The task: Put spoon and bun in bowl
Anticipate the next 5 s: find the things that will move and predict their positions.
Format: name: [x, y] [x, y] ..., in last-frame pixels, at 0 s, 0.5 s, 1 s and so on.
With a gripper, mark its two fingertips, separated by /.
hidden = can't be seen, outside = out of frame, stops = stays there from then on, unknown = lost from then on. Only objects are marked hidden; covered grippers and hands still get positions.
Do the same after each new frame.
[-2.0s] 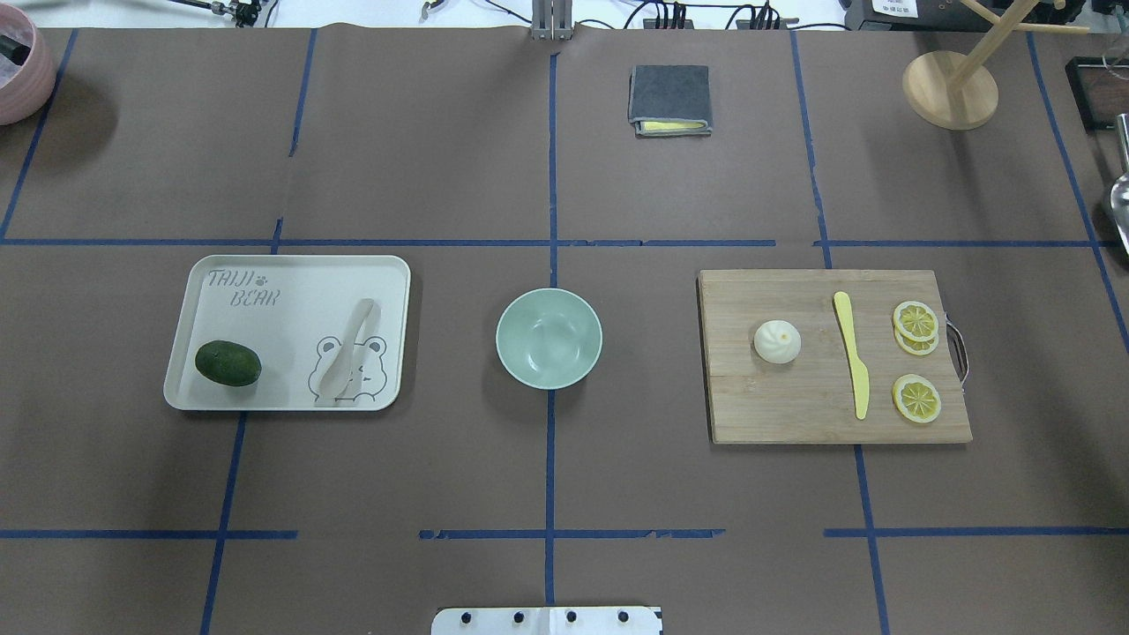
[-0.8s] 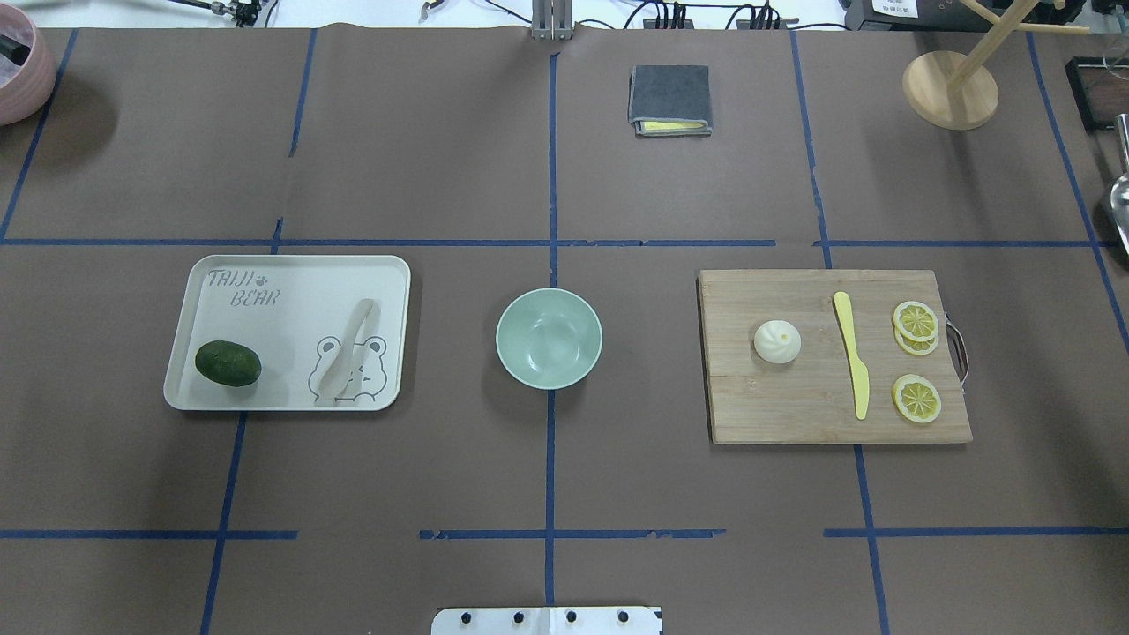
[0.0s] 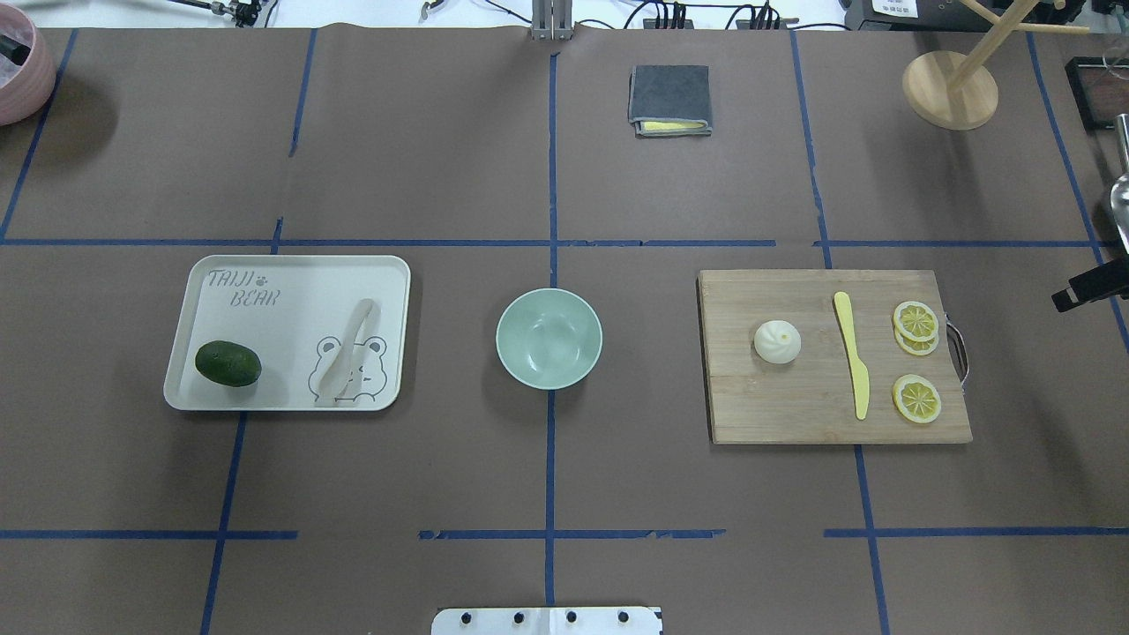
white ceramic spoon: [344, 353] [344, 353] [344, 353] [344, 353] [344, 353] [344, 353] [345, 356] [347, 363] [389, 340] [470, 305] [531, 294]
robot's left gripper: outside [141, 254]/[189, 271] [299, 276]/[356, 291] [325, 290]/[379, 307] [331, 302]/[380, 318] [334, 309]/[373, 321] [342, 322]/[377, 333] [370, 345]/[374, 346] [406, 323]/[410, 325] [491, 279]/[495, 280] [547, 265]/[552, 266]
robot's right gripper: [1059, 304]/[1118, 292] [1000, 306]/[1058, 301] [965, 315]/[1023, 312] [960, 320]/[1018, 316] [958, 321]/[1016, 319] [951, 320]/[1010, 323] stops

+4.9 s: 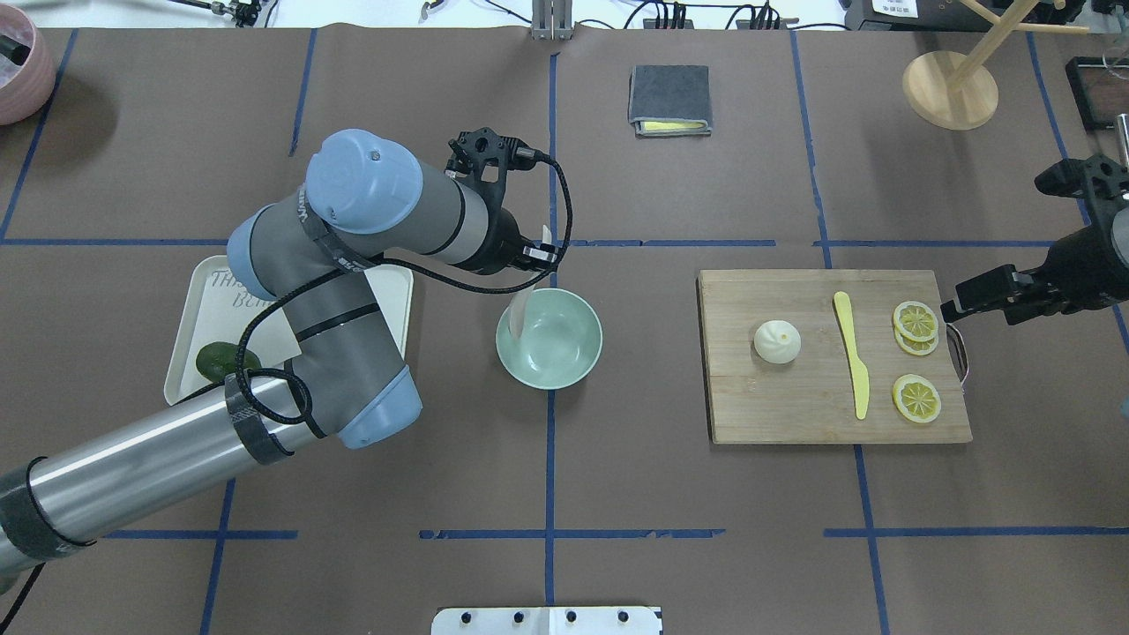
white ceramic spoon: [527, 288] [549, 324] [552, 328] [552, 328] [552, 328] [552, 328] [552, 328] [552, 328] [551, 326] stops
white steamed bun: [776, 340] [776, 340] [776, 340] [776, 340] [776, 340] [775, 341] [739, 344] [653, 348] [596, 352] [578, 355] [563, 358]
robot's left gripper: [543, 265]/[547, 266] [545, 272]/[565, 277] [490, 263]/[550, 274] [452, 249]/[514, 258] [450, 248]/[513, 256] [450, 248]/[512, 256] [447, 246]/[509, 254] [365, 227]/[426, 244] [263, 222]/[320, 250] [252, 221]/[308, 249] [247, 223]/[304, 251]
robot's right gripper: [945, 314]/[1004, 317] [929, 323]/[989, 325] [830, 334]/[892, 338] [755, 354]/[818, 356] [748, 346]/[810, 348] [753, 338]/[803, 339] [767, 335]/[774, 335] [680, 320]/[688, 320] [569, 355]/[575, 356] [549, 352]/[555, 354] [532, 334]/[584, 346]

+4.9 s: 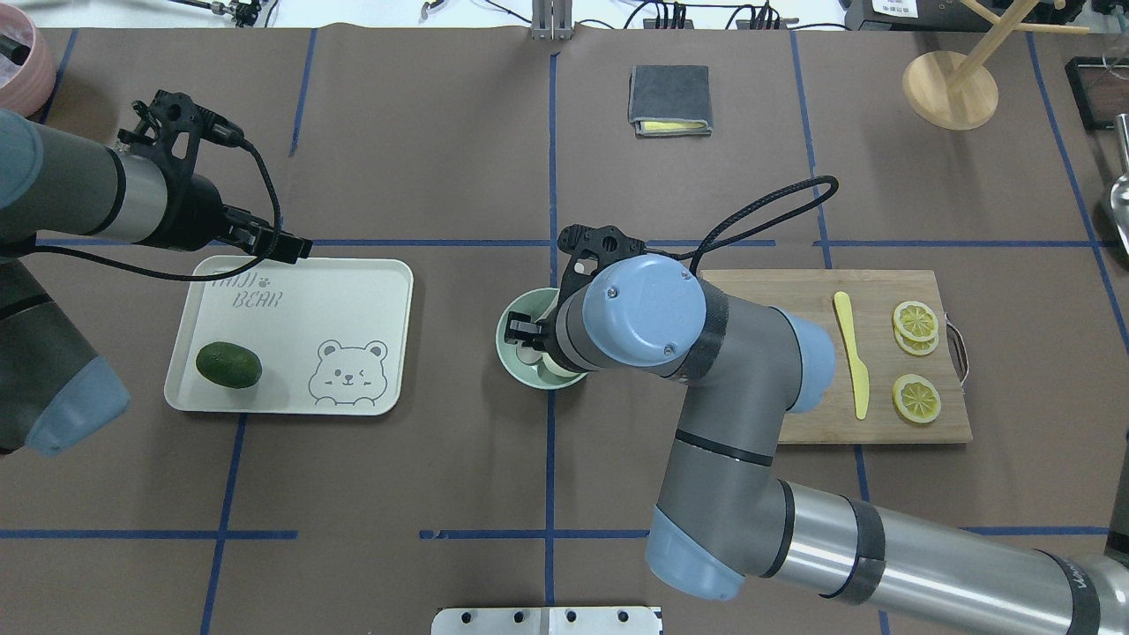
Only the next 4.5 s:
robot's left gripper: [249, 221]/[306, 249] [182, 229]/[237, 263] outside/[25, 217] outside outside outside outside outside outside outside
robot's right gripper: [533, 340]/[576, 349] [614, 306]/[682, 324] [803, 277]/[872, 280] [998, 244]/[1069, 235] outside outside outside outside outside outside

